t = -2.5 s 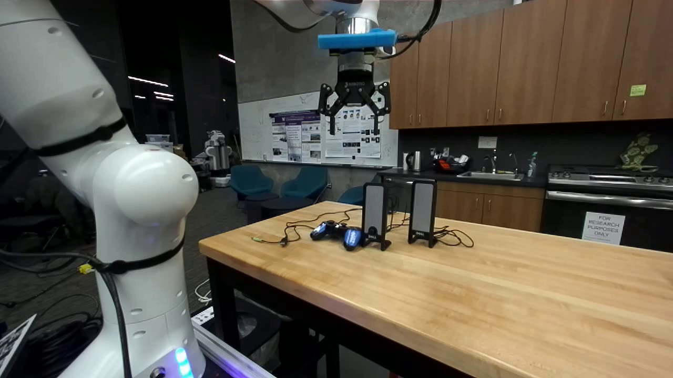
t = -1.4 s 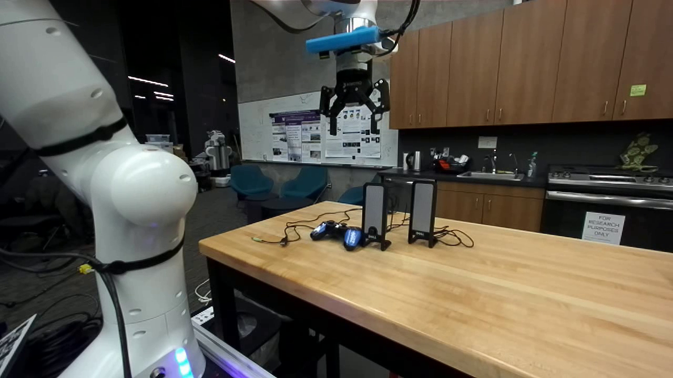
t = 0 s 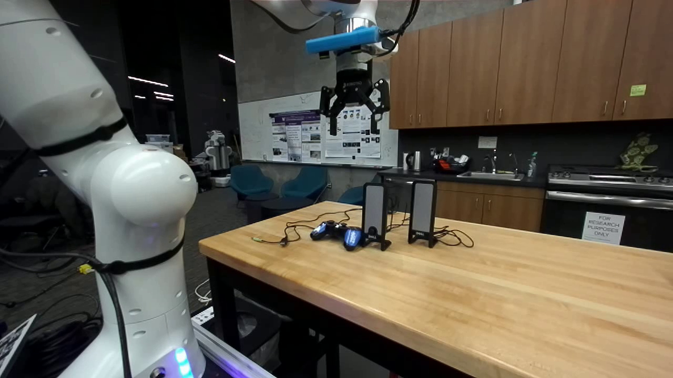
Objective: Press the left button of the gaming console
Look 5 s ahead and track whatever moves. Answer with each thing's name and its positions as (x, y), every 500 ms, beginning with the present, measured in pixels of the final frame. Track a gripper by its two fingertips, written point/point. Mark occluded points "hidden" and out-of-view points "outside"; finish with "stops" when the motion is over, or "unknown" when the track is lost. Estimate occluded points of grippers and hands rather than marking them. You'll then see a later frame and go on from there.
gripper: (372, 135)/(335, 137) (358, 142)/(322, 140) (325, 161)/(289, 156) (291, 174)/(255, 170) (281, 172)/(248, 173) (282, 173)/(249, 173) (285, 179)/(252, 180) (301, 195)/(276, 197) (314, 203)/(306, 204) (316, 211)/(316, 211) (326, 211)/(325, 211)

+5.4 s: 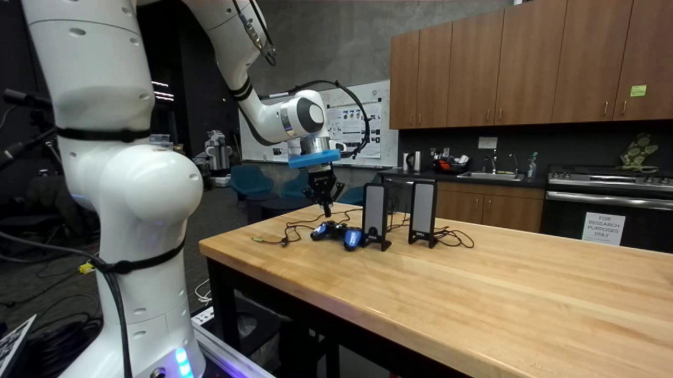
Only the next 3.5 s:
gripper: (329, 217)/(328, 217) (329, 221)/(328, 221) (329, 222)/(329, 222) (330, 222)/(330, 222) (329, 213)/(329, 213) (321, 200)/(321, 200) (310, 190)/(310, 190) (313, 179)/(301, 180)

